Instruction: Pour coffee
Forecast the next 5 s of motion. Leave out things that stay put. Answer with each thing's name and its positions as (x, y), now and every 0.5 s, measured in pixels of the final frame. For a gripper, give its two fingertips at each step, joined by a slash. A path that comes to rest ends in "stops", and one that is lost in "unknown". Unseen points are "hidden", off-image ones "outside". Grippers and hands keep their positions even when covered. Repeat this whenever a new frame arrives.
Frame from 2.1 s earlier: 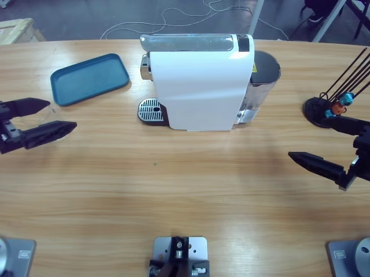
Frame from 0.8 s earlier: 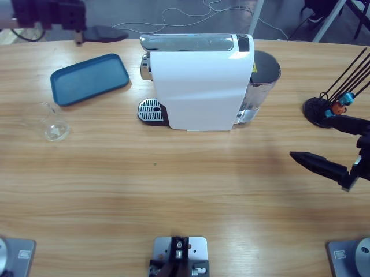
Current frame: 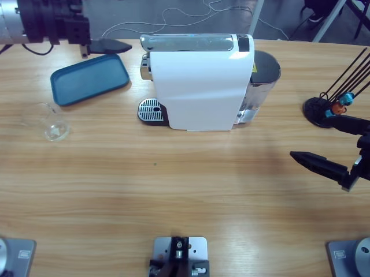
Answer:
chrome coffee machine lever: (187, 43) (202, 32) (217, 20) (230, 12) stops
left gripper: (132, 47)/(124, 43) outside outside outside (36, 39)/(18, 29) (14, 122)/(2, 115) (43, 112)/(12, 102) (49, 114)/(17, 103) stops
right gripper: (290, 153)/(321, 120) (290, 153)/(322, 120) (290, 153)/(322, 120) (301, 143)/(331, 115) (348, 100)/(364, 95) (351, 83)/(361, 79) (340, 88)/(350, 84) (338, 93)/(348, 88) (336, 96)/(346, 90) (337, 98)/(346, 90) (329, 87)/(337, 77)

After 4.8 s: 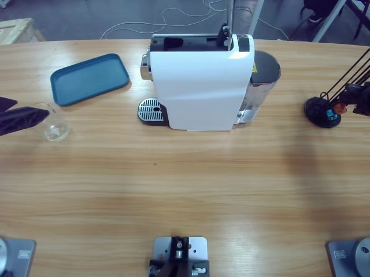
blue coffee capsule: hidden hidden hidden (269, 12) (202, 26) (160, 18) (164, 36) (171, 36) (170, 38) (169, 39) hidden
left gripper: (49, 112)/(17, 102) (53, 114)/(22, 103) (58, 116)/(26, 105) (61, 118)/(30, 106) stops
right gripper: (338, 98)/(346, 88) (315, 71)/(324, 60) (292, 44)/(302, 32) (262, 24)/(271, 12) (202, 37)/(206, 25) (164, 26)/(165, 15) (168, 43)/(169, 33) (175, 43)/(175, 33) (173, 45)/(174, 34) (172, 46)/(173, 35) (168, 47)/(171, 34)

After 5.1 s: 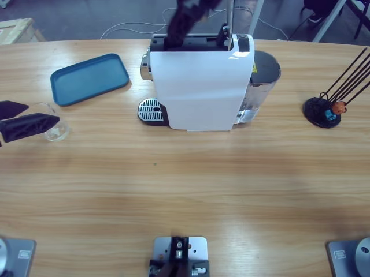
chrome coffee machine lever: (230, 12) (230, 12) (228, 12) (214, 18) (198, 25) (185, 32) (186, 37) (187, 42) stops
left gripper: (60, 118)/(29, 107) (62, 121)/(31, 109) (62, 121)/(31, 109) (62, 121)/(31, 109) (62, 121)/(31, 109) (61, 120)/(31, 108) (59, 116)/(27, 105) (56, 112)/(24, 102) (57, 103)/(36, 96) (55, 96)/(46, 93) (38, 107)/(30, 104)
right gripper: (167, 47)/(171, 33) outside outside outside outside (165, 33)/(166, 24) (163, 39)/(165, 31) (162, 45)/(164, 37) (236, 87)/(255, 62) (309, 131)/(344, 89) (302, 143)/(335, 104)

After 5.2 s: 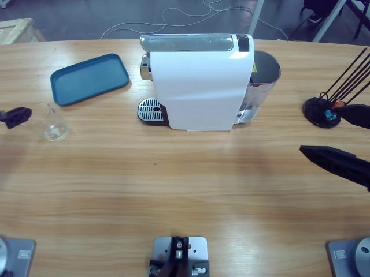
clear glass cup: (50, 122) (50, 122) (50, 122) (57, 122) (66, 122) (101, 104) (129, 90) (143, 95) (143, 99) stops
left gripper: (32, 111)/(24, 109) (46, 117)/(39, 114) (60, 113)/(54, 110) (73, 116)/(66, 112) (84, 120)/(79, 117) (120, 106)/(112, 102) (146, 94)/(139, 89) (158, 103)/(147, 94) (153, 114)/(133, 98) (131, 119)/(109, 103) (128, 110)/(114, 101)
right gripper: (300, 148)/(332, 110) (298, 148)/(330, 110) (297, 150)/(330, 113) (296, 151)/(330, 114) (296, 152)/(330, 115) (303, 151)/(336, 115) (310, 151)/(342, 115) stops

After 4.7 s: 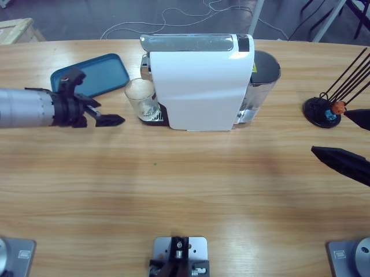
left gripper: (125, 120)/(101, 104) (131, 103)/(123, 98) (97, 96)/(68, 81) (83, 100)/(52, 85) (68, 104)/(35, 89) (60, 107)/(25, 92) (61, 107)/(26, 92) (61, 108)/(27, 93) (62, 109)/(28, 93) (65, 110)/(31, 95) (66, 112)/(32, 97)
right gripper: (311, 148)/(343, 113) (310, 151)/(342, 115) (313, 146)/(347, 110) (286, 99)/(309, 74) (259, 52)/(270, 38) (242, 26)/(242, 14) (241, 30)/(233, 7) (240, 34)/(226, 1) (241, 32)/(227, 0) outside outside

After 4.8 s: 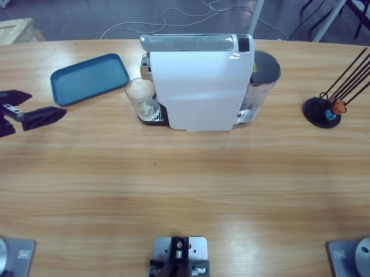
left gripper: (67, 111)/(32, 96) (65, 114)/(32, 98) (64, 118)/(32, 99) (65, 124)/(34, 104) (66, 128)/(37, 107) (67, 130)/(39, 109) (70, 133)/(42, 111) (73, 134)/(45, 112) (75, 135)/(48, 114) (76, 124)/(47, 103) (97, 103)/(67, 84)
right gripper: outside outside (297, 134)/(330, 109) (296, 139)/(328, 113) (296, 142)/(327, 116) (295, 143)/(326, 116) (294, 144)/(324, 118) (292, 145)/(323, 119) (291, 145)/(322, 119) (287, 147)/(318, 121) (287, 147)/(317, 121)

